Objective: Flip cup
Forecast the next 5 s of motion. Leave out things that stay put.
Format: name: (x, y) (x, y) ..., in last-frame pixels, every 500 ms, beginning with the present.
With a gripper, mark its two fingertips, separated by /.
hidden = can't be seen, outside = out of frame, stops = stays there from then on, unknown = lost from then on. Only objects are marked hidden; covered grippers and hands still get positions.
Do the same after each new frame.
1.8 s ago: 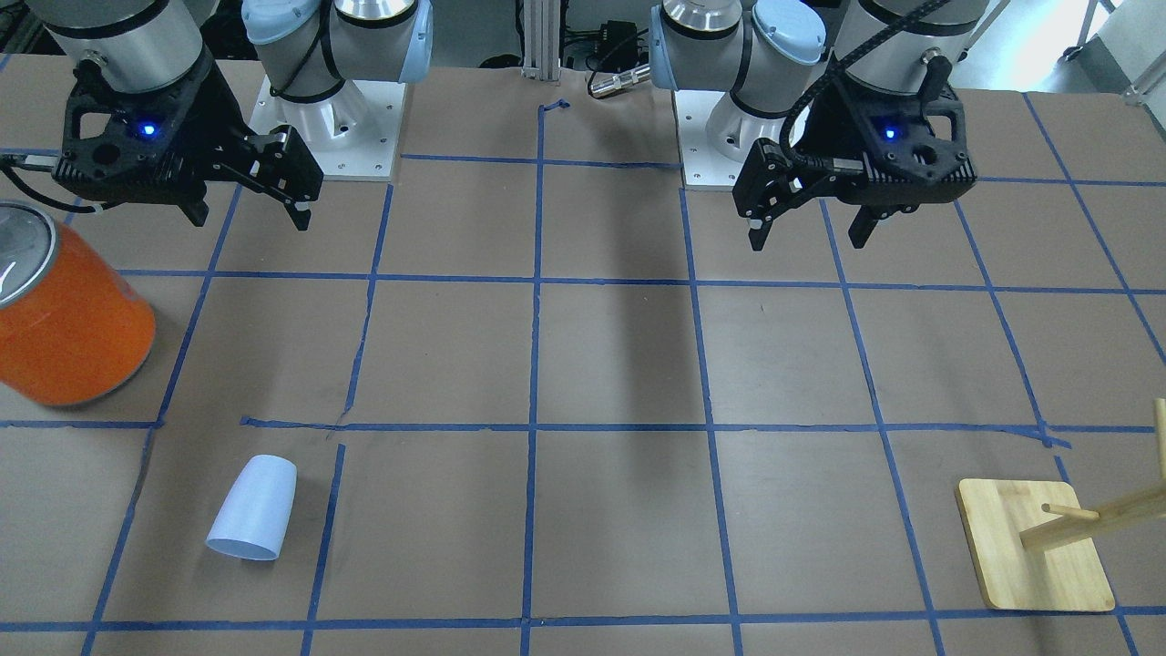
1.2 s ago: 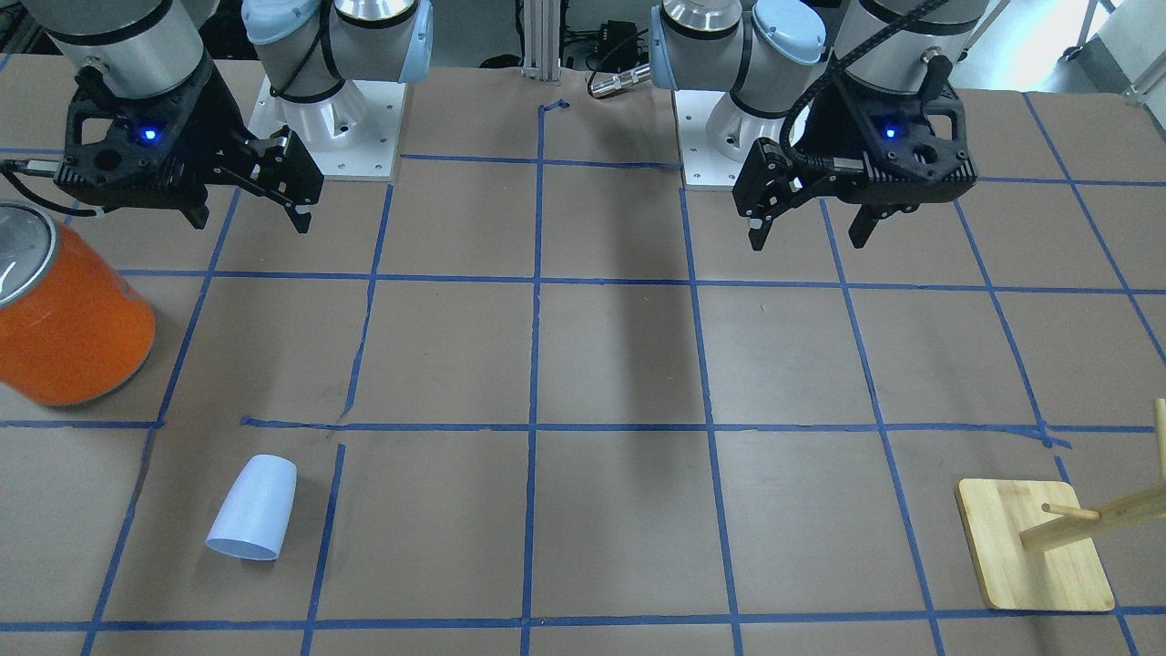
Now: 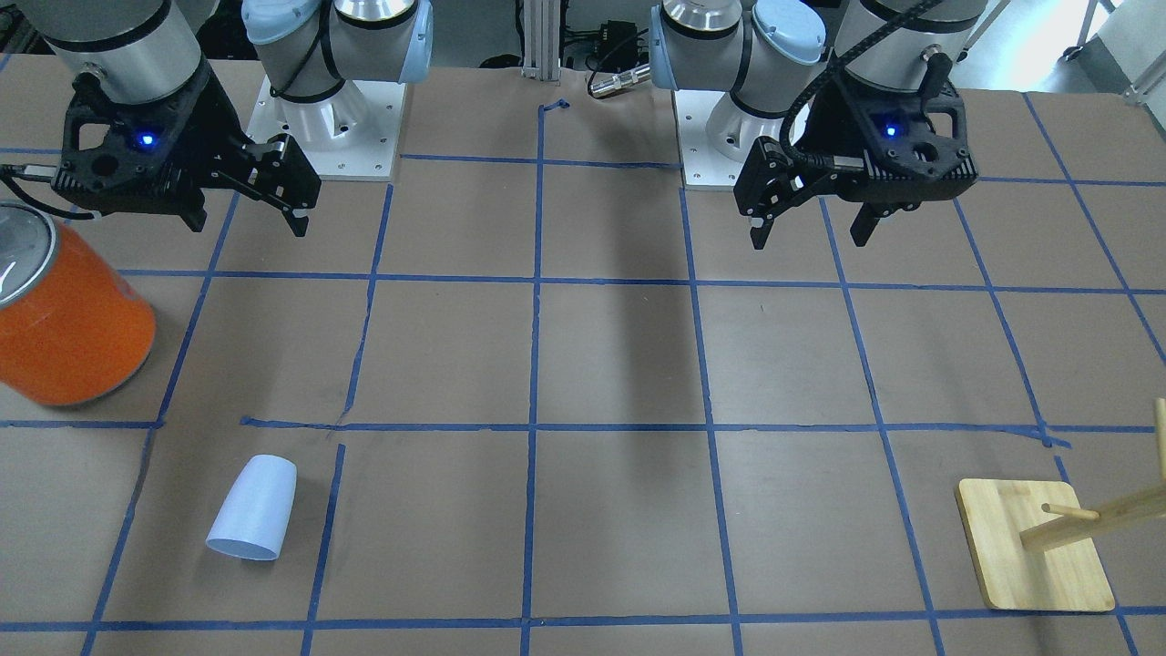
light blue cup: (253, 508) (253, 508) (253, 508) (254, 509) (257, 510) (261, 511) (268, 516) (353, 501) (485, 474) (603, 449) (601, 444)
robot's right gripper: (300, 229)/(206, 224) (293, 254)/(202, 243) (268, 383)/(184, 365) (279, 491)/(203, 474) (294, 524)/(223, 508) (295, 527)/(232, 512) (295, 528)/(230, 525) (457, 501)/(397, 537) (590, 455)/(563, 507) (616, 427)/(612, 480) (609, 418)/(606, 469)

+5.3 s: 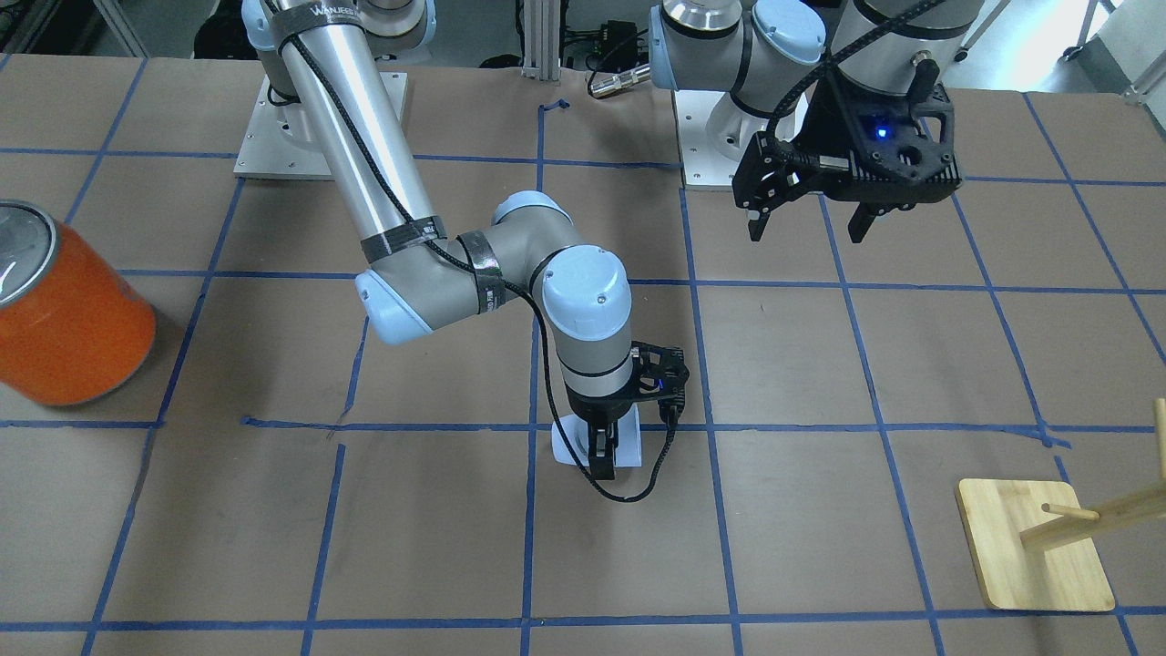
light blue cup: (599, 441) (602, 442) (605, 444) (607, 445) (607, 445) (607, 445) (607, 446) (605, 446) (601, 445) (624, 448) (660, 452)
robot's left gripper: (847, 238)/(756, 237) (846, 237)/(755, 237) (843, 243)/(755, 240) (803, 306)/(733, 294) (725, 403)/(674, 388) (682, 447)/(641, 433) (644, 453)/(604, 438) (624, 440)/(588, 426) (602, 437)/(589, 432) (598, 432)/(596, 432) (643, 439)/(640, 439)
robot's right gripper: (609, 414)/(607, 468) (609, 406)/(606, 466) (532, 394)/(487, 446) (361, 364)/(277, 381) (294, 280)/(203, 278) (303, 252)/(212, 248) (310, 255)/(219, 252) (301, 256)/(208, 252) stops

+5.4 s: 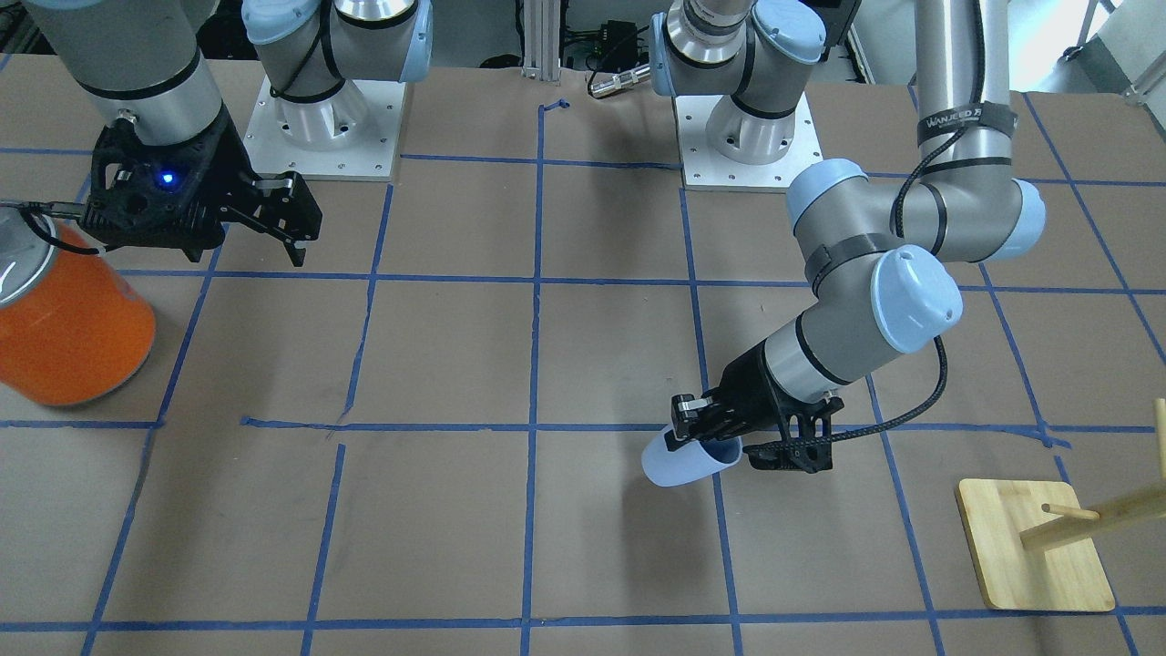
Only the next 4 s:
light blue cup: (691, 456) (769, 503) (822, 534) (823, 536) (830, 535) (836, 534) stops
robot's left gripper: (734, 457)/(730, 457) (799, 495)/(795, 495) (799, 522)/(795, 521) (815, 523)/(811, 522) (832, 524)/(795, 513) (873, 486)/(792, 467) (868, 367)/(780, 362) (875, 247)/(783, 251) (872, 222)/(782, 230)

